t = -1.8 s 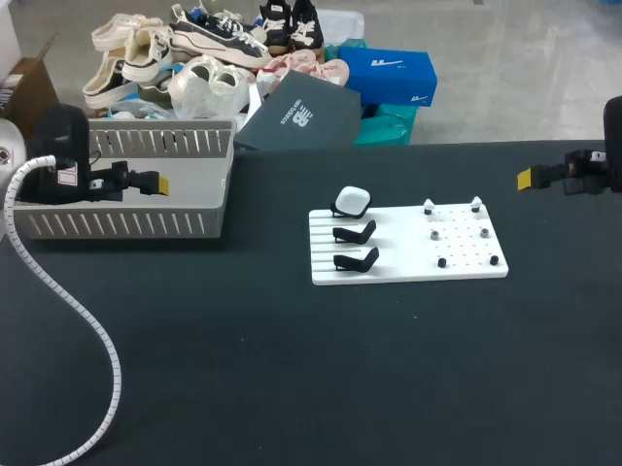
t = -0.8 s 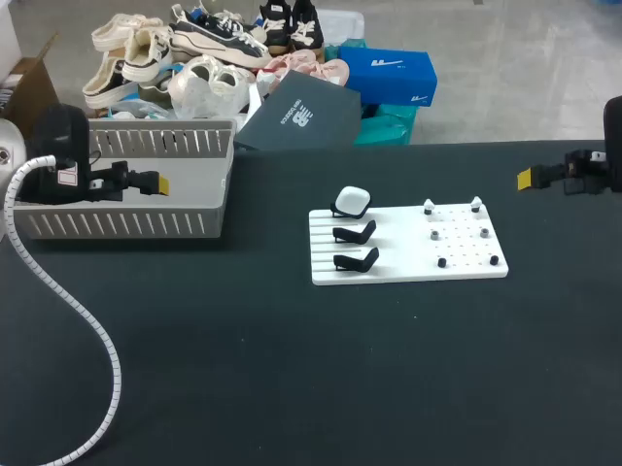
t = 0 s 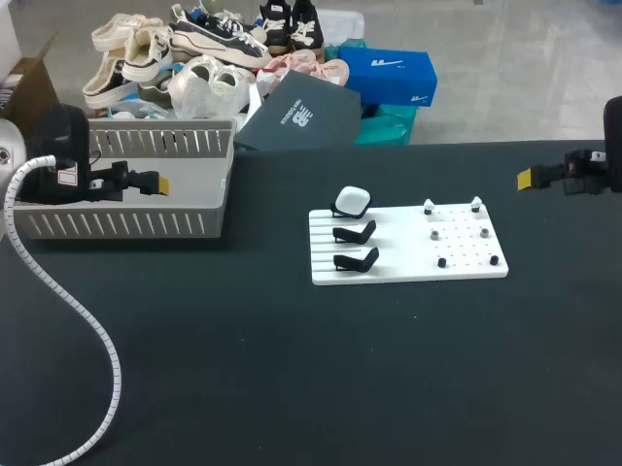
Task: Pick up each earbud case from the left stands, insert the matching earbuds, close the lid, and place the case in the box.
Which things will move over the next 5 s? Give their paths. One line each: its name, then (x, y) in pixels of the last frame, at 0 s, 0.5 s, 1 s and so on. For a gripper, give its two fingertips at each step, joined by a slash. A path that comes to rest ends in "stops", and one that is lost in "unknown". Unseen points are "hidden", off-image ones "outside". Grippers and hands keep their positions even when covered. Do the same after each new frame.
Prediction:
robot's left gripper: (122, 195)/(167, 189) (132, 183)/(175, 184) (159, 150)/(191, 172) (208, 142)/(221, 179) (251, 155)/(256, 190) (283, 172)/(284, 206) (300, 182)/(301, 203) (318, 187)/(319, 208) (330, 194)/(331, 211) (338, 194)/(340, 209) (343, 194)/(344, 211)

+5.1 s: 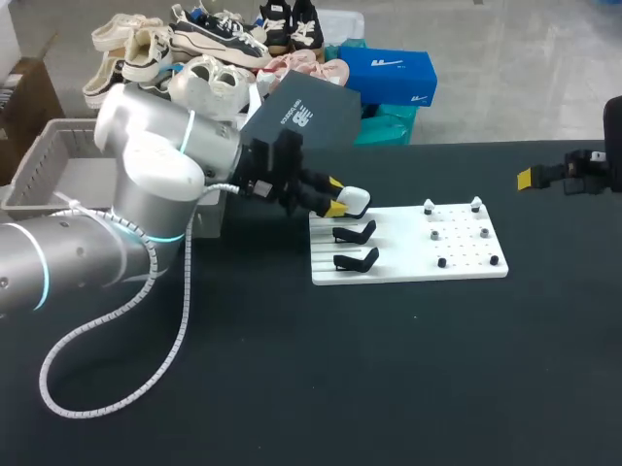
white earbud case: (353, 201) (353, 201) (353, 198) (348, 194) (338, 172) (329, 182) (334, 189) (338, 196) (355, 202) (379, 206) (379, 205)
robot's left gripper: (344, 195)/(345, 212) (348, 196)/(350, 211) (350, 198)/(351, 208) (345, 195)/(346, 205) (336, 174)/(336, 183) (330, 183)/(329, 194) (333, 192)/(333, 203) (331, 192)/(332, 204) (360, 207)/(361, 220) (380, 204)/(381, 217) (378, 204)/(378, 216)
robot's right gripper: (522, 184)/(565, 188) (522, 184)/(565, 188) (522, 184)/(565, 188) (522, 184)/(565, 188) (522, 184)/(565, 188) (522, 184)/(565, 188) (522, 184)/(565, 188) (522, 184)/(565, 188) (522, 184)/(565, 188) (509, 194)/(550, 190) (468, 214)/(507, 198)

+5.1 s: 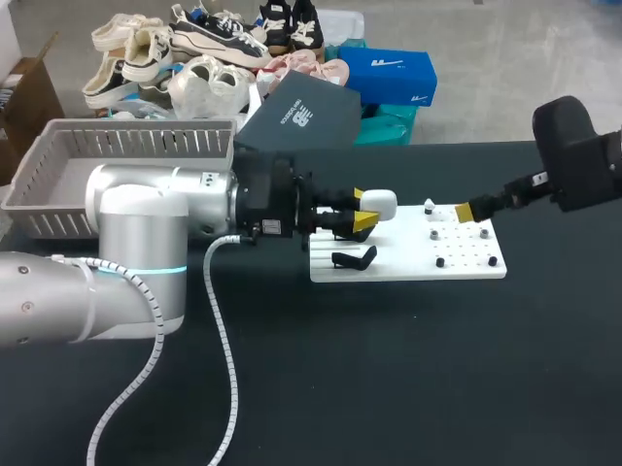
robot's right gripper: (461, 215)/(501, 200) (436, 229)/(477, 214) (406, 232)/(449, 215) (392, 226)/(436, 211) (387, 221)/(432, 207) (385, 219)/(430, 205) (387, 217)/(433, 204) (387, 213)/(433, 200) (387, 192)/(434, 178) (427, 184)/(474, 162) (449, 198)/(498, 171)

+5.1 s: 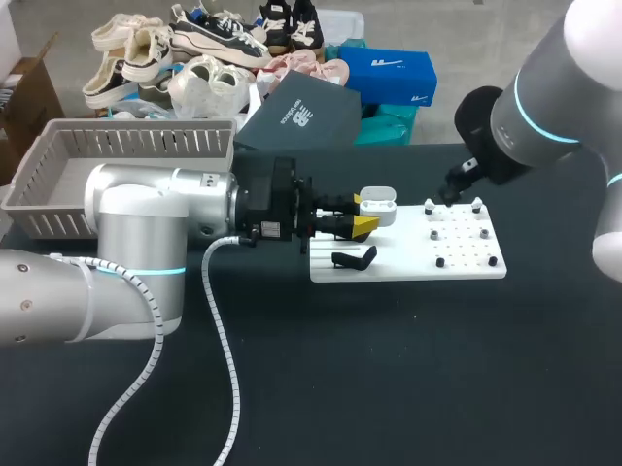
robot's right gripper: (451, 199)/(500, 173) (456, 201)/(493, 183) (464, 203)/(494, 189) (468, 209)/(491, 198) (470, 207)/(491, 198) (471, 208)/(491, 199) (471, 208)/(489, 200) (473, 208)/(488, 201) (476, 208)/(484, 204) (478, 184)/(485, 180) (457, 159)/(466, 154)

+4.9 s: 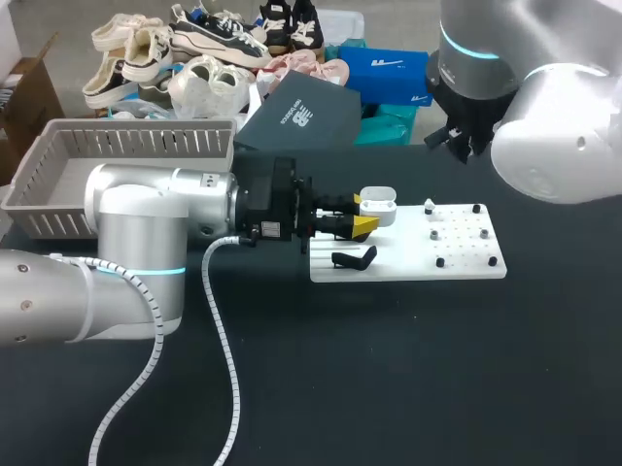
white earbud: hidden hidden (404, 195) (404, 190) (403, 184) (404, 180) (404, 177) (403, 175) (400, 172) (395, 177) (389, 189)
robot's right gripper: (465, 157)/(473, 152) (433, 182)/(443, 176) (404, 201)/(414, 196) (397, 200)/(407, 196) (407, 192)/(418, 188) (404, 184)/(415, 184) (402, 182)/(413, 183) (400, 177)/(410, 179) (396, 175)/(406, 178) (390, 181)/(399, 184) (388, 190)/(397, 194)

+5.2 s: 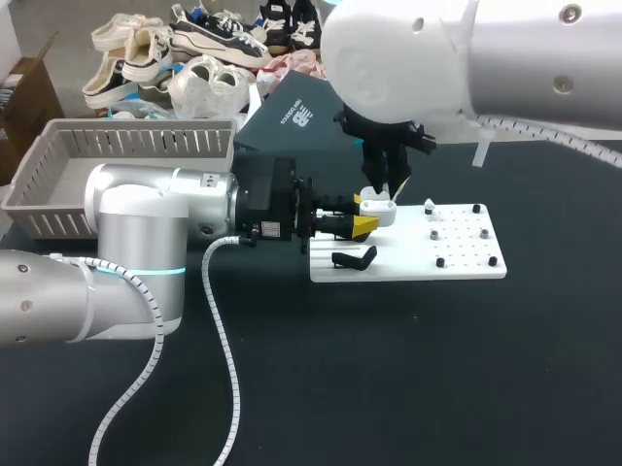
white earbud: (386, 193) (383, 195) (383, 196) (383, 198) (384, 201) (384, 203) (380, 203) (376, 202) stops
robot's right gripper: (386, 193)/(395, 197) (383, 195)/(392, 199) (383, 197)/(392, 200) (384, 199)/(392, 203) (385, 201)/(393, 204) (380, 201)/(397, 208) (397, 175)/(419, 184) (425, 166)/(471, 190) (425, 164)/(478, 195) (434, 160)/(488, 190) (427, 167)/(480, 194)

